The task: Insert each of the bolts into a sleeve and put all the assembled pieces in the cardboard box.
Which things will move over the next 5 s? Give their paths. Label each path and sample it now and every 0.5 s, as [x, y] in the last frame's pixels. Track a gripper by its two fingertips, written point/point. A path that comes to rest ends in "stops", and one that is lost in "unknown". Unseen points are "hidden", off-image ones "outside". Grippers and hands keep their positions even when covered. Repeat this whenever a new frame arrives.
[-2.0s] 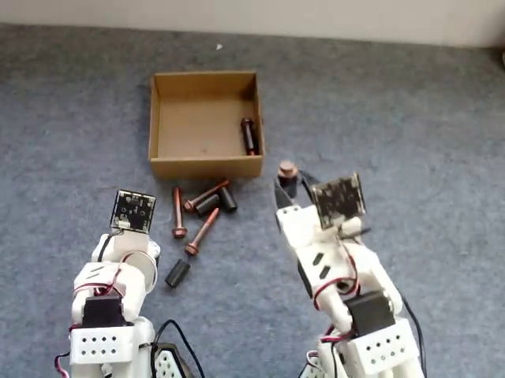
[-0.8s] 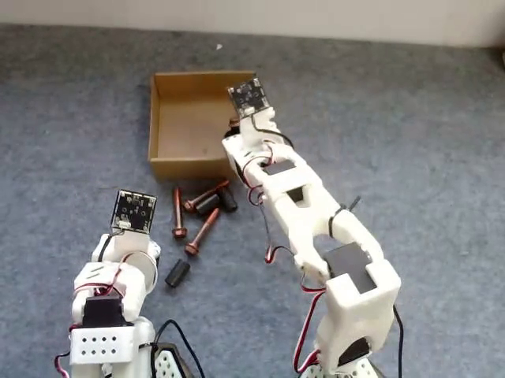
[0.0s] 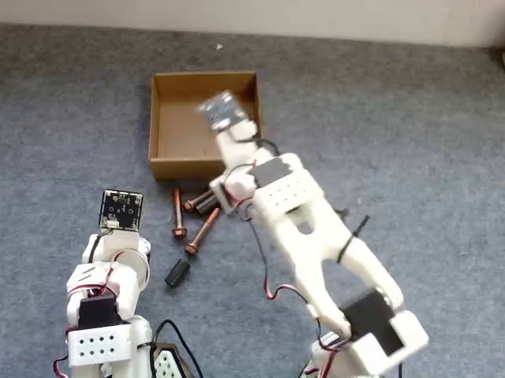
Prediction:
copper bolt: [205, 195] [205, 195] [205, 195] [204, 195] [204, 195] [204, 195] [204, 195] [204, 195] [204, 195] [203, 199] [184, 194]
black sleeve: [208, 205] [208, 205] [207, 205] [207, 206] [207, 206] [207, 206] [208, 205] [209, 204] [210, 204] [211, 211] [213, 217]
left gripper: [121, 254]/[130, 254] [121, 254]/[130, 254] [121, 254]/[130, 254] [121, 254]/[130, 254] [119, 245]/[130, 246] [117, 232]/[129, 233] [139, 220]/[152, 225] [160, 208]/[175, 217] [182, 197]/[199, 209] [187, 198]/[195, 209] [168, 198]/[178, 206]
right gripper: [220, 184]/[245, 172] [217, 201]/[241, 190] [219, 201]/[237, 193] [235, 206]/[251, 198] [262, 212]/[278, 205] [290, 217]/[307, 212] stops

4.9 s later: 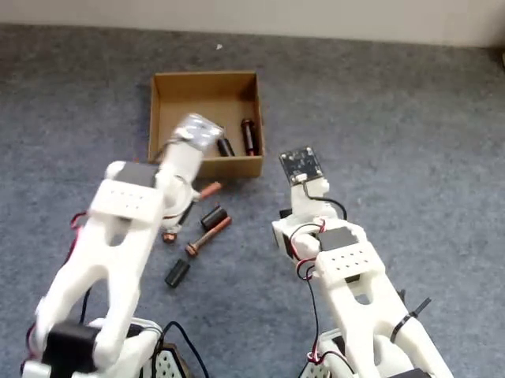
copper bolt: [196, 198] [135, 181] [144, 198] [143, 211] [140, 222] [140, 222] [140, 222] [140, 222] [141, 221] [145, 218] [151, 218]
left gripper: [178, 200]/[188, 210] [128, 190]/[140, 189] [137, 206]/[149, 202] [133, 211]/[159, 205] [126, 213]/[170, 208] [101, 205]/[118, 220] [117, 205]/[126, 231] [123, 206]/[131, 232] [125, 207]/[134, 232] [137, 208]/[145, 236] [151, 208]/[158, 237]

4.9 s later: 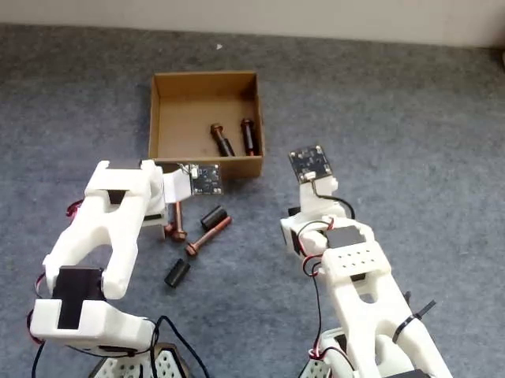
left gripper: [151, 208]/[158, 237] [152, 209]/[159, 236] [154, 210]/[160, 234] [154, 209]/[161, 232] [149, 208]/[158, 234] [149, 209]/[156, 234] [150, 211]/[156, 232] [138, 203]/[149, 223] [127, 217]/[144, 236] [130, 219]/[146, 238] [136, 216]/[150, 235]

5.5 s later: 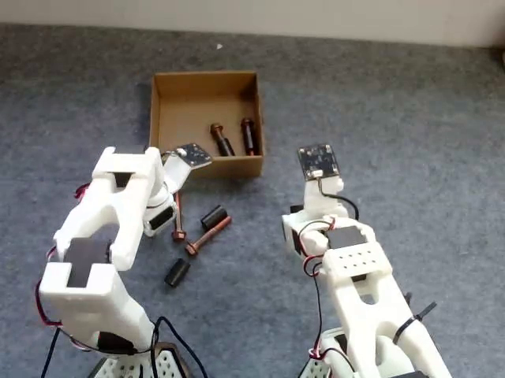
copper bolt: hidden hidden hidden [140, 228] [139, 227] [138, 225] hidden hidden [196, 172] [211, 175] [230, 184]
left gripper: [141, 214]/[153, 233] [139, 215]/[154, 234] [137, 215]/[156, 234] [135, 216]/[157, 235] [141, 210]/[157, 224] [133, 200]/[143, 209] [130, 178]/[144, 188] [159, 169]/[178, 180] [188, 160]/[213, 172] [212, 158]/[236, 173] [231, 164]/[256, 182]
right gripper: [300, 213]/[317, 210] [300, 213]/[317, 210] [300, 213]/[317, 210] [300, 213]/[317, 210] [300, 213]/[317, 210] [300, 213]/[318, 210] [289, 211]/[307, 207] [261, 205]/[281, 198] [232, 200]/[255, 189] [225, 200]/[246, 187] [224, 202]/[245, 188]

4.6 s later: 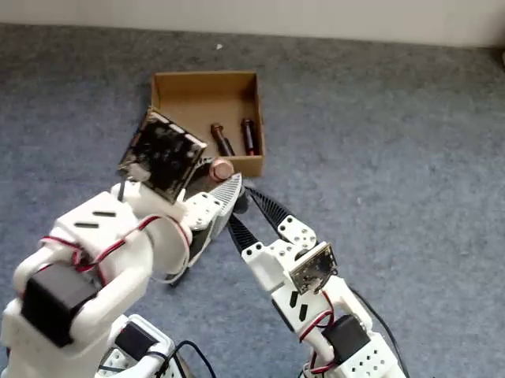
black sleeve: [238, 198] [235, 202] [227, 206] [227, 207] [230, 203] [233, 199] [248, 200] [266, 202] [303, 213] [317, 219] [317, 219]
copper bolt: [215, 176] [234, 186] [232, 189] [233, 190] [217, 177] [201, 164] [264, 220] [346, 292] hidden hidden hidden
left gripper: [216, 158]/[240, 174] [235, 165]/[260, 183] [234, 169]/[259, 187] [236, 170]/[260, 188] [217, 167]/[251, 184] [197, 164]/[242, 180] [182, 161]/[229, 175] [167, 159]/[215, 169] [169, 198]/[214, 206] [171, 217]/[213, 227] [163, 207]/[200, 217]
right gripper: [225, 200]/[245, 187] [223, 202]/[245, 188] [217, 208]/[238, 191] [217, 209]/[238, 192] [217, 206]/[239, 187] [218, 204]/[240, 183] [230, 194]/[247, 179] [245, 182]/[256, 175] [288, 198]/[300, 195] [305, 206]/[318, 205] [304, 207]/[317, 206]

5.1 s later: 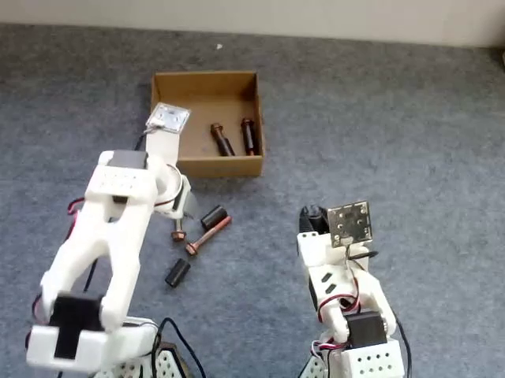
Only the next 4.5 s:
copper bolt: [178, 217] [179, 215] [169, 213] [170, 213] [172, 214] [166, 220] [164, 220] [159, 229] stops
left gripper: [160, 203]/[196, 213] [173, 208]/[189, 213] [163, 202]/[178, 206] [164, 205]/[180, 209] [165, 207]/[182, 211] [158, 218]/[170, 214] [153, 221]/[165, 207] [151, 217]/[174, 193] [137, 204]/[171, 199] [133, 201]/[149, 224]

